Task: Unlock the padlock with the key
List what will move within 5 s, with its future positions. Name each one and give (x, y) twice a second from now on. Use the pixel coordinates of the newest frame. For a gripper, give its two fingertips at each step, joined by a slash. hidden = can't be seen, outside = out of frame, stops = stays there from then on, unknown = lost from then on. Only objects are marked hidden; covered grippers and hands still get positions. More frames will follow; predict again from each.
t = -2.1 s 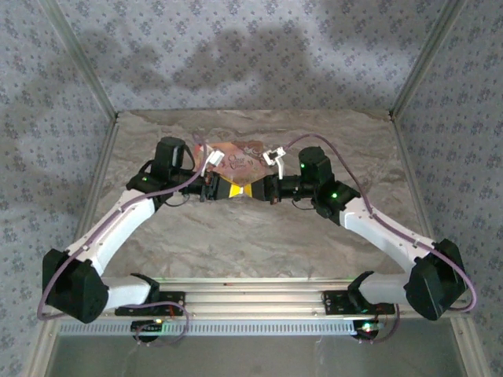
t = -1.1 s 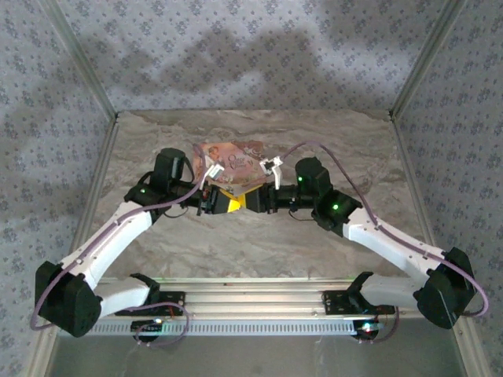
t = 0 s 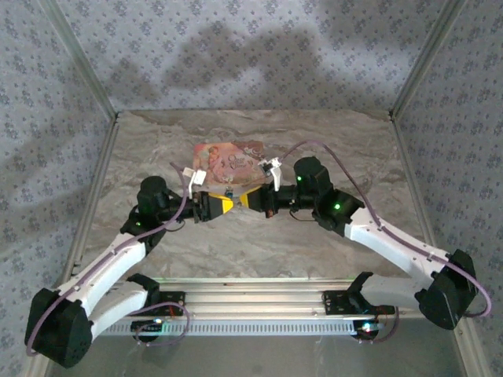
pink illustrated box: (229, 169) (229, 169) (229, 169) (229, 169) (229, 169) (229, 169) (229, 169) (229, 169) (229, 169) (231, 169) (245, 178)
small silver key: (237, 203) (242, 201) (241, 202) (238, 201) (237, 202) (230, 203) (222, 207) (209, 219) (201, 228) (202, 230) (208, 231)
robot's left gripper: (231, 201)/(232, 203) (242, 203)/(242, 203) (239, 203)/(240, 205) (236, 203)/(236, 204) (235, 203)/(236, 204) (235, 204)/(235, 204) (217, 211)/(217, 211) (204, 229)/(204, 229) (199, 230)/(199, 230) (199, 232)/(199, 232) (204, 233)/(204, 233)
robot's right gripper: (241, 199)/(241, 199) (241, 194)/(241, 194) (240, 194)/(240, 194) (239, 195)/(239, 195) (238, 197)/(238, 197) (236, 198)/(236, 198) (234, 191)/(246, 188) (222, 199)/(238, 198) (229, 193)/(242, 193) (230, 193)/(235, 193) (244, 209)/(248, 208)

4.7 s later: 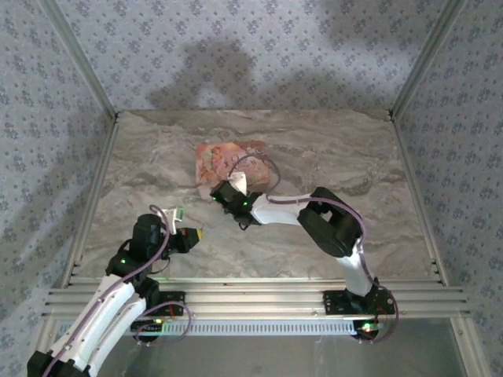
pink illustrated box: (232, 170) (253, 183) (275, 189) (283, 187) (279, 188) (275, 183) (273, 181) (270, 179) (270, 178) (268, 176) (264, 175)
small silver key: (202, 230) (212, 232) (226, 228) (240, 227) (250, 214) (253, 207) (255, 207) (256, 206) (257, 203) (256, 201) (254, 200)
robot's left gripper: (200, 233)/(200, 233) (208, 232)/(208, 232) (223, 226)/(223, 226) (235, 230)/(235, 230) (247, 216)/(247, 216) (250, 211)/(250, 211) (251, 211)/(251, 211) (253, 210)/(253, 209) (254, 207)/(254, 207) (254, 204)/(254, 204) (250, 203)/(250, 203)
robot's right gripper: (233, 197)/(238, 197) (255, 214)/(258, 214) (273, 226)/(277, 226) (267, 206)/(268, 207) (266, 212)/(267, 213) (262, 204)/(263, 205) (261, 199)/(261, 199) (260, 198)/(261, 198) (260, 197)/(260, 197) stops

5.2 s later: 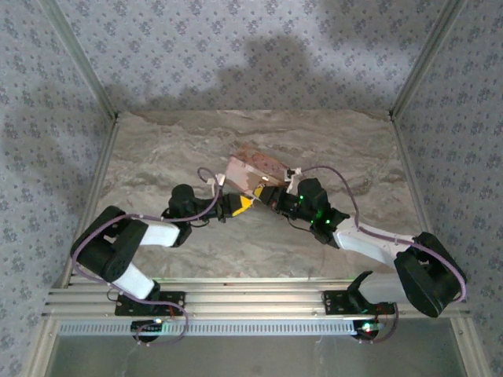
pink illustrated box: (263, 174) (261, 174) (259, 175) (257, 174) (257, 173) (256, 172) (256, 170) (255, 167) (253, 167) (252, 165) (250, 163)
small blue padlock: (255, 193) (255, 192) (252, 193) (251, 194) (251, 194) (251, 193) (250, 191) (249, 189) (248, 188) (246, 186) (244, 186)
small silver key: (253, 200) (254, 200) (251, 201) (250, 201) (249, 200) (249, 199) (248, 198) (248, 196) (247, 195) (245, 194) (242, 194)
robot's left gripper: (250, 202)/(250, 202) (252, 203)/(252, 203) (247, 204)/(247, 204) (247, 204)/(247, 204) (247, 205)/(247, 204) (247, 203)/(248, 203) (246, 201)/(246, 201) (245, 198)/(245, 198) (244, 196)/(244, 196) (242, 196)/(242, 196) (238, 194)/(238, 194)
robot's right gripper: (256, 193)/(257, 194) (255, 192)/(256, 192) (253, 194)/(253, 194) (251, 194)/(252, 194) (251, 195)/(251, 195) (251, 194)/(251, 194) (250, 192)/(250, 192) (249, 190)/(249, 190) (247, 188)/(247, 188) (246, 188)/(246, 188) (241, 187)/(242, 187)

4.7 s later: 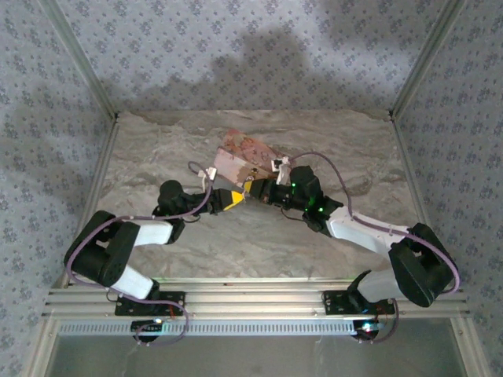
pink illustrated box: (251, 163) (249, 163) (247, 163) (248, 164) (244, 165) (242, 164) (238, 170) (234, 175) (230, 172) (227, 167) (228, 174)
small blue padlock: (245, 186) (243, 186) (241, 186) (240, 186) (238, 189) (236, 190) (235, 194) (234, 199) (229, 198) (226, 193) (234, 201)
small silver key: (244, 194) (241, 194) (239, 193) (240, 193) (237, 197) (235, 198) (233, 201) (225, 207) (217, 212) stops
robot's left gripper: (241, 196)/(241, 195) (238, 193)/(238, 193) (235, 194)/(235, 194) (237, 195)/(237, 195) (234, 198)/(234, 198) (233, 199)/(233, 199) (231, 202)/(231, 202) (221, 208)/(221, 208) (215, 212)/(215, 212) stops
robot's right gripper: (245, 188)/(245, 188) (240, 186)/(240, 186) (239, 188)/(240, 189) (239, 188)/(240, 188) (236, 190)/(237, 190) (235, 192)/(235, 192) (236, 194)/(236, 195) (234, 208)/(234, 208) (229, 203)/(229, 203) (225, 196)/(225, 196) (235, 203)/(242, 207)

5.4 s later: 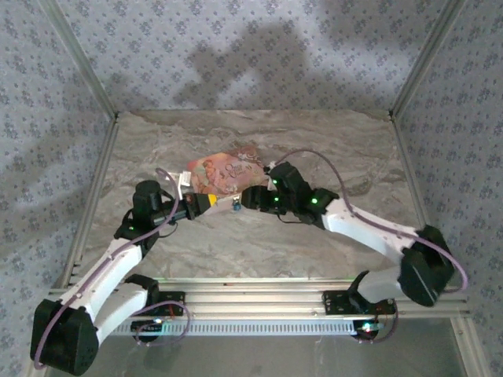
small silver key: (218, 197) (226, 196) (233, 195) (233, 196) (233, 198) (233, 199) (233, 204) (234, 216) (236, 228) (237, 223) (238, 221)
robot's left gripper: (215, 197)/(215, 197) (229, 195)/(229, 195) (230, 193)/(230, 193) (230, 196)/(230, 196) (230, 198)/(230, 198) (230, 197)/(230, 197) (231, 199)/(231, 199) (222, 205)/(225, 207) (230, 214)/(231, 222) (236, 217)/(236, 223) (237, 219)/(237, 221)
robot's right gripper: (243, 199)/(255, 202) (239, 198)/(248, 199) (237, 196)/(242, 197) (238, 197)/(238, 197) (236, 197)/(240, 198) (235, 196)/(241, 197) (235, 196)/(235, 196) (236, 204)/(236, 204) (238, 221)/(238, 221) (238, 217)/(238, 217) (238, 215)/(238, 215)

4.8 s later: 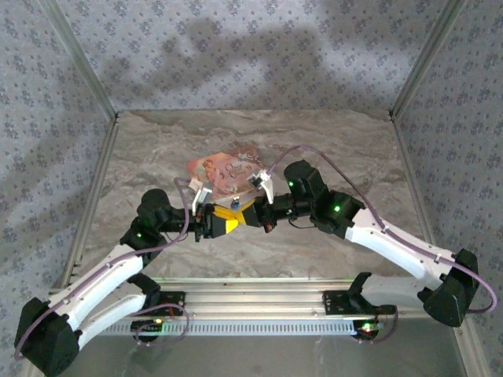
pink illustrated box: (229, 179) (229, 179) (229, 179) (229, 179) (243, 182) (253, 184) (253, 184) (252, 182) stops
small blue padlock: (235, 204) (237, 203) (235, 203) (238, 203) (246, 207) (252, 210) hidden hidden hidden hidden hidden
small silver key: (237, 222) (237, 219) (219, 200) (189, 194) (203, 186) (212, 186) (206, 198) (206, 207) (209, 214) (213, 220) (216, 225)
robot's left gripper: (237, 218)/(237, 222) (237, 219)/(237, 220) (216, 203)/(216, 203) (183, 199)/(183, 199) (200, 186)/(200, 186) (208, 181)/(208, 181) (202, 200)/(202, 200) (202, 210)/(203, 210) (203, 214)/(204, 214) (204, 215)/(204, 215) (216, 227)/(216, 228)
robot's right gripper: (237, 216)/(237, 216) (238, 215)/(238, 215) (259, 183)/(275, 181) (262, 158)/(277, 161) (267, 169)/(278, 172) (291, 175)/(309, 180) (250, 213)/(267, 212) (241, 207)/(256, 206) (245, 203)/(257, 204) (249, 202)/(255, 202) (244, 206)/(249, 206)

